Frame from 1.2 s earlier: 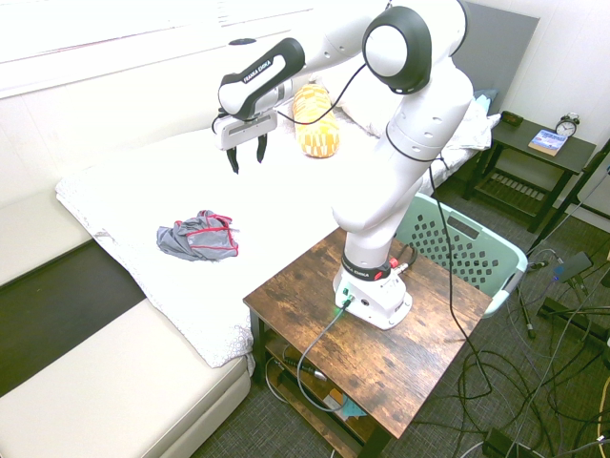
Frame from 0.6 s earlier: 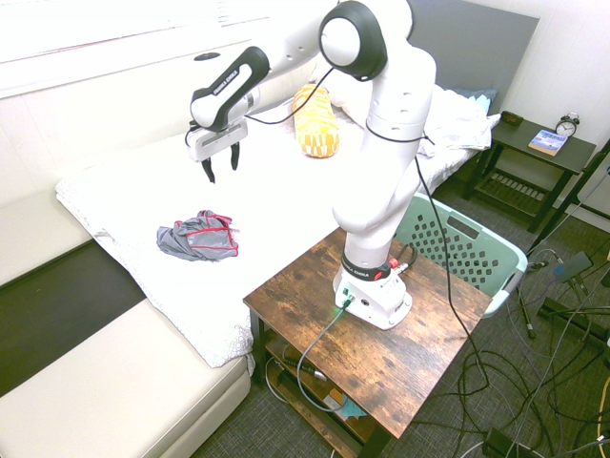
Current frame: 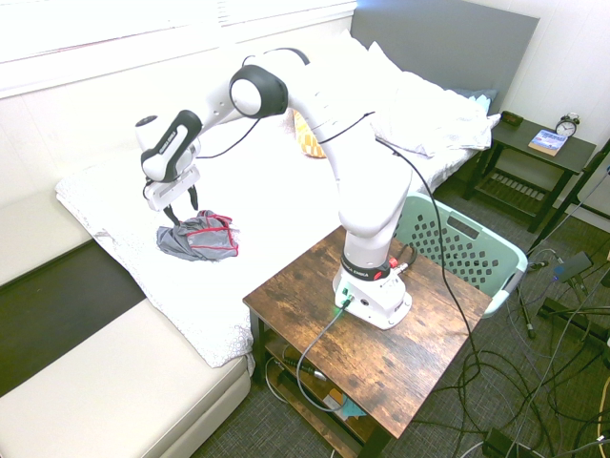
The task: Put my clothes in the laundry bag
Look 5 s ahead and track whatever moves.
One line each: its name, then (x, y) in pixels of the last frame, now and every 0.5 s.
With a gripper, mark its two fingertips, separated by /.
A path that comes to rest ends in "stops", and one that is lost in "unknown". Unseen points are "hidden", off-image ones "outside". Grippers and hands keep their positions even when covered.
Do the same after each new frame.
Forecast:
gray garment with red trim: (199, 237) (199, 237) (199, 237) (201, 237) (201, 238) (234, 210) (291, 175) (417, 168) hidden hidden hidden
robot gripper: (179, 226)/(196, 210) (180, 245)/(195, 228) (181, 247)/(194, 232) (186, 249)/(192, 242) (193, 239)/(197, 236) (229, 188)/(233, 185) (288, 133)/(291, 129) (413, 138)/(417, 134) (428, 156)/(436, 149) (443, 174)/(455, 165) (456, 190)/(472, 178)

